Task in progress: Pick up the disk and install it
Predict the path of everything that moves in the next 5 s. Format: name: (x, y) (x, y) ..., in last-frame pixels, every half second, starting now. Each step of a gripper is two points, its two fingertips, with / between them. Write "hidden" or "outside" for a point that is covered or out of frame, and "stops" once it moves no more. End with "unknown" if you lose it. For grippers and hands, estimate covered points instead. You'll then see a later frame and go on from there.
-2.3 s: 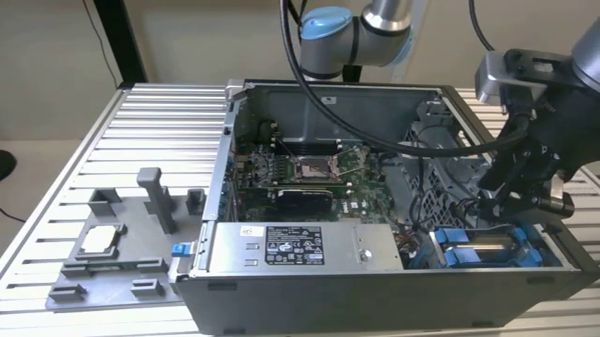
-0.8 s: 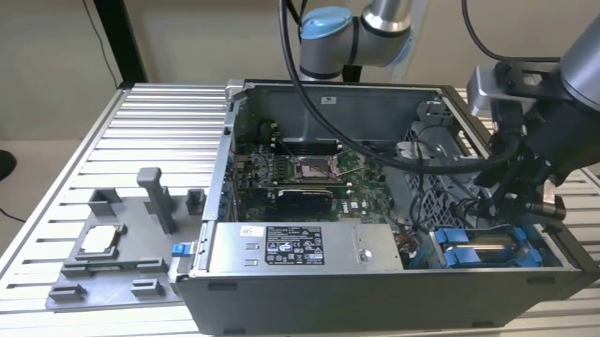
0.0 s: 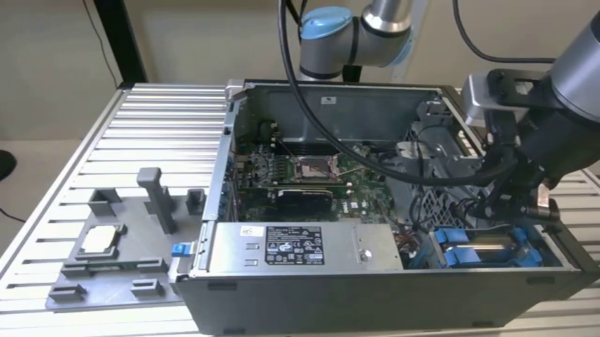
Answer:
gripper: (481, 164)/(490, 225) (479, 163)/(488, 224) (478, 197)/(478, 197) (478, 197)/(478, 197) (478, 197)/(478, 197) (478, 197)/(478, 197) (477, 198)/(477, 198) (472, 202)/(472, 202) (475, 206)/(475, 206) (483, 210)/(483, 210) (491, 215)/(491, 215)

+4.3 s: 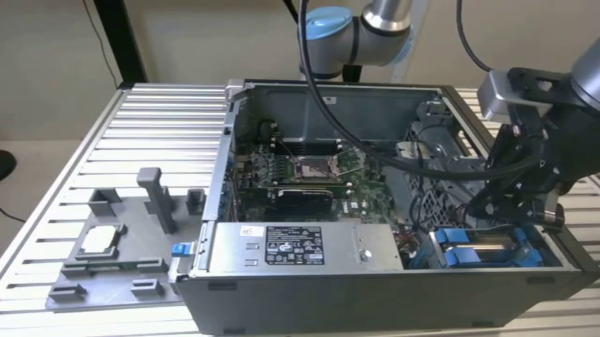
gripper: (479, 208)/(479, 208) (488, 212)/(488, 212) (492, 218)/(492, 218) stops

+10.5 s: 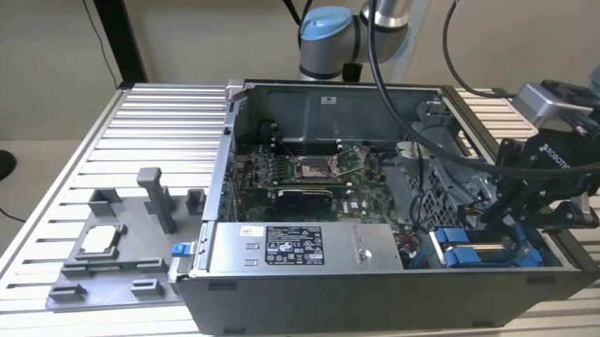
gripper: (491, 223)/(491, 223) (491, 223)/(491, 223) (491, 223)/(491, 223) (491, 224)/(491, 224) (490, 226)/(490, 226) (489, 231)/(489, 231) (489, 232)/(489, 232) (489, 233)/(489, 233) (479, 201)/(515, 255) (487, 190)/(527, 244) (493, 181)/(535, 236)

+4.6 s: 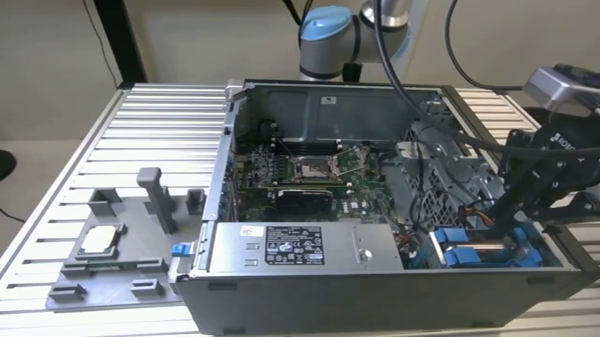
thin black cable: (485, 205) (486, 205) (487, 204) (487, 204) (487, 204) (487, 204) (489, 204) (491, 204) (495, 204) (499, 204) (502, 205)
gripper: (489, 187)/(529, 242) (493, 181)/(535, 236) (493, 181)/(536, 236) (494, 181)/(536, 236) (494, 181)/(536, 236) (495, 181)/(537, 236) (497, 180)/(540, 237) (504, 178)/(549, 237) (514, 178)/(563, 240) (523, 181)/(574, 245) (545, 222)/(545, 222)

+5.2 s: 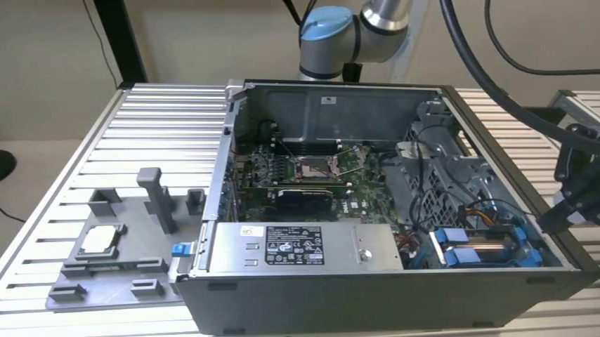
gripper: (549, 224)/(549, 224) (560, 231)/(560, 231) (557, 226)/(557, 226) (553, 224)/(553, 224) (550, 223)/(550, 223) (549, 186)/(585, 253) (552, 190)/(589, 256) (548, 194)/(583, 260) stops

